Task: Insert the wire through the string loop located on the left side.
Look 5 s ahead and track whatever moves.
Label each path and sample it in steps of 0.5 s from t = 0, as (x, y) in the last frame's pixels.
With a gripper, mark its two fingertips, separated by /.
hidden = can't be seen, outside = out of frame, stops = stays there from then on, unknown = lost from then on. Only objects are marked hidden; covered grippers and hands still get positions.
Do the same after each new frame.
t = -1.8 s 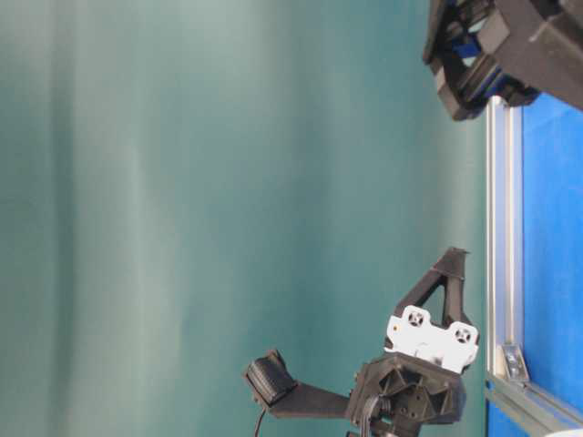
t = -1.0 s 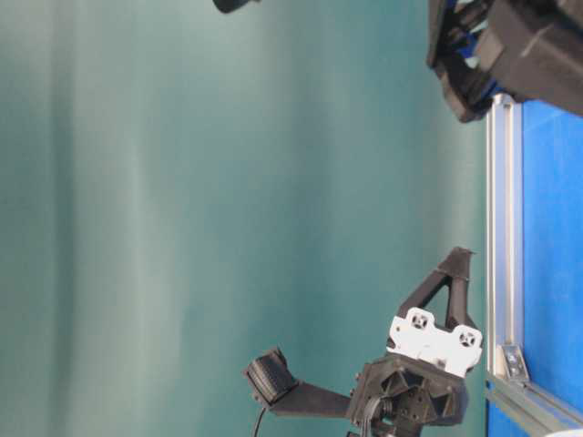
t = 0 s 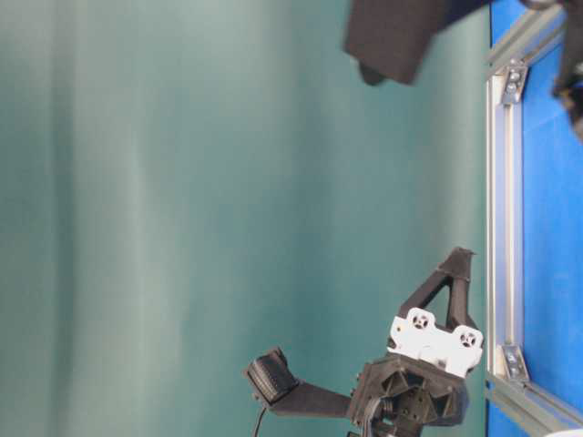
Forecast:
right gripper: outside outside outside outside outside (581, 238)/(581, 227) (581, 237)/(581, 226) (581, 237)/(581, 226) (572, 237)/(575, 226) (552, 236)/(561, 227) (534, 237)/(548, 230)

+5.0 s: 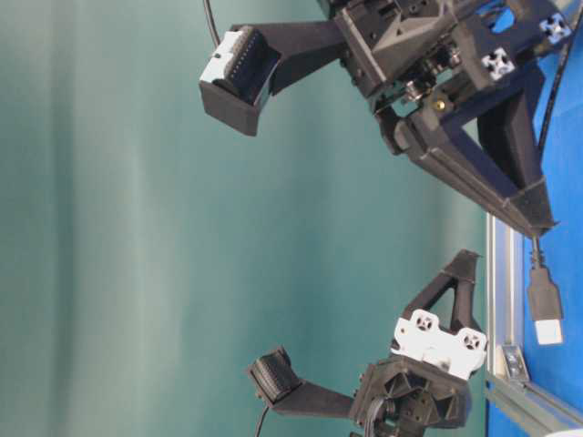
black USB wire: (541, 223) (563, 268) (566, 305) (568, 328) (566, 328) (564, 328) hidden hidden hidden hidden hidden
left gripper: (468, 250)/(475, 254) (468, 250)/(476, 254) (469, 252)/(477, 255) (470, 252)/(477, 256) (470, 252)/(477, 256) (470, 252)/(477, 256) (470, 252)/(477, 256) (470, 252)/(477, 256) (467, 263)/(474, 267) (457, 343)/(464, 346) (458, 418)/(466, 422)
right gripper: (533, 236)/(547, 229) (558, 269)/(571, 263) (562, 303)/(574, 297) (563, 324)/(575, 318) (561, 325)/(573, 319) (559, 326)/(571, 320) (569, 362)/(575, 355) (581, 413)/(581, 404) (581, 426)/(581, 418) stops

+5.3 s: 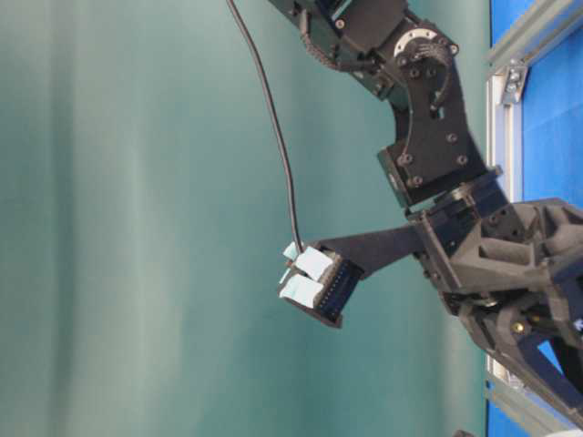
right gripper: (581, 426)/(581, 418) (581, 427)/(581, 419) (581, 427)/(581, 419) (581, 427)/(581, 419) (581, 427)/(581, 419) (581, 427)/(581, 419) (581, 427)/(581, 419) (581, 427)/(581, 419) (581, 426)/(581, 422) (575, 418)/(581, 431) (571, 413)/(581, 435)

